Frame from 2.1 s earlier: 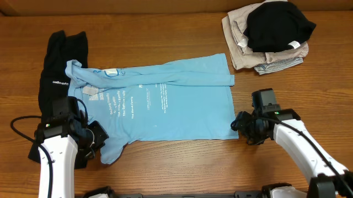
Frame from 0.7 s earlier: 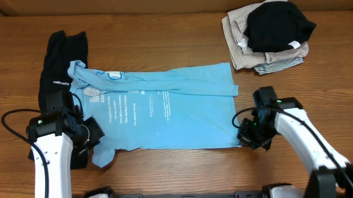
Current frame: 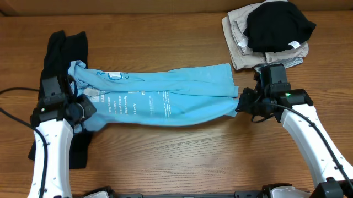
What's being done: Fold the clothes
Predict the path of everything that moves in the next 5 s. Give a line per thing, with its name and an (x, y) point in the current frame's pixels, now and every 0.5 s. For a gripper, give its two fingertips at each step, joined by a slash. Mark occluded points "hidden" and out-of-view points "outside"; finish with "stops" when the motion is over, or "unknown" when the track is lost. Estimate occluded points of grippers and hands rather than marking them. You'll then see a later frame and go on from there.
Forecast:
light blue printed T-shirt: (155, 98) (152, 92) (151, 93) (150, 93) (158, 95) (177, 101) (184, 104) (175, 103) (172, 102) stops
robot's left gripper: (84, 110)/(84, 110) (78, 89)/(81, 87) (74, 97)/(96, 82) (67, 91)/(91, 75) (68, 94)/(92, 79) stops
robot's right gripper: (241, 103)/(241, 103) (236, 93)/(236, 93) (224, 87)/(245, 92) (226, 91)/(238, 93) (225, 92)/(226, 92) (276, 108)/(276, 108) (247, 95)/(247, 95) (199, 90)/(204, 91) (193, 92)/(207, 93) (205, 95)/(218, 98) (212, 91)/(216, 92)

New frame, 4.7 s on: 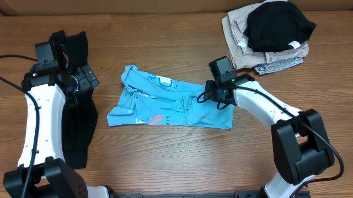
robot's left gripper: (68, 95)/(93, 80) (68, 94)/(93, 80) (68, 94)/(93, 79) (68, 94)/(92, 79) (68, 94)/(92, 79) (68, 94)/(92, 79) (68, 94)/(92, 79) (68, 94)/(93, 80) (88, 91)/(113, 84) (119, 88)/(141, 92) (114, 93)/(137, 98)
robot's right gripper: (207, 92)/(219, 95) (213, 92)/(214, 92) (201, 78)/(201, 78) (177, 79)/(197, 81) (182, 96)/(197, 97) (187, 103)/(192, 103) (183, 100)/(183, 100) (165, 102)/(185, 101) (180, 92)/(205, 95) (183, 86)/(207, 90) (183, 86)/(207, 90)

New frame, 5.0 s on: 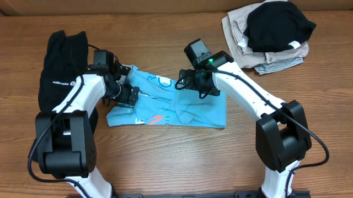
light blue printed T-shirt: (168, 101) (166, 100) (159, 101) (152, 98) (166, 99) (170, 100) (170, 100) (170, 100) (169, 100) (170, 101) (171, 103)
robot's left gripper: (114, 93)/(137, 98) (120, 92)/(134, 95) (123, 96)/(124, 96) (112, 77)/(113, 77) (167, 88)/(168, 89) (183, 90)/(203, 100) (137, 65)/(164, 66) (125, 63)/(151, 61) stops
robot's right gripper: (183, 86)/(207, 90) (183, 86)/(207, 90) (190, 89)/(202, 91) (206, 74)/(219, 77) (258, 65)/(271, 72) (259, 68)/(274, 76) (214, 72)/(233, 74) (164, 93)/(179, 88) (169, 92)/(173, 90) (187, 122)/(187, 122) (189, 134)/(190, 134)

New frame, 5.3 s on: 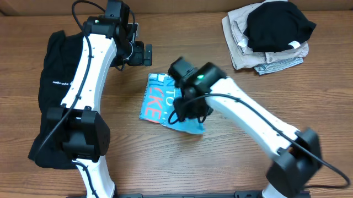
light blue printed T-shirt: (172, 103) (172, 103) (172, 103) (172, 103) (172, 101) (175, 103) (176, 107) (176, 108) (165, 108) (171, 92) (206, 53)
robot's left gripper: (125, 63)/(151, 61) (124, 62)/(150, 61) (123, 62)/(149, 61) (123, 62)/(149, 61) (122, 62)/(148, 61) (122, 62)/(148, 62) (122, 62)/(148, 62) (122, 62)/(148, 62) (122, 62)/(148, 62) (121, 62)/(147, 62) (107, 62)/(133, 59)
robot's right gripper: (180, 118)/(194, 115) (173, 102)/(190, 99) (180, 108)/(189, 106) (181, 108)/(185, 107) (178, 93)/(178, 93) (191, 112)/(191, 112) (179, 119)/(199, 118) (192, 101)/(210, 106) (178, 103)/(191, 108) (166, 102)/(167, 102) (198, 57)/(198, 57)

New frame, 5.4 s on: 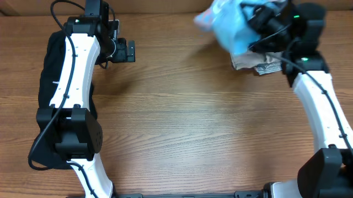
light blue printed T-shirt: (234, 21) (250, 23) (266, 26) (271, 27) (271, 27) (270, 31) (272, 33) stops
robot's right gripper: (246, 4)/(247, 4) (287, 3)/(287, 4) (272, 22)/(280, 40) (300, 13)/(323, 29) (285, 4)/(312, 10) (270, 30)/(294, 35) (284, 15)/(312, 22) outside (320, 28)/outside (282, 28)/(328, 16) (259, 94)/(293, 88)

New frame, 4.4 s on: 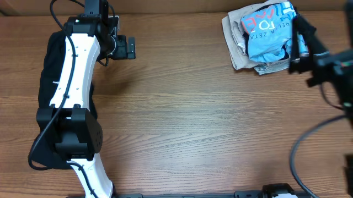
robot's left gripper: (107, 56)/(134, 53) (107, 56)/(134, 53) (107, 56)/(134, 53) (107, 56)/(134, 53) (107, 56)/(134, 53) (107, 56)/(134, 53) (101, 46)/(130, 44) (40, 60)/(89, 61) (61, 86)/(102, 87) (87, 104)/(120, 105) (91, 111)/(122, 112)
robot's right gripper: (292, 20)/(342, 5) (264, 86)/(299, 79) (251, 107)/(282, 102) (246, 114)/(274, 111) stops

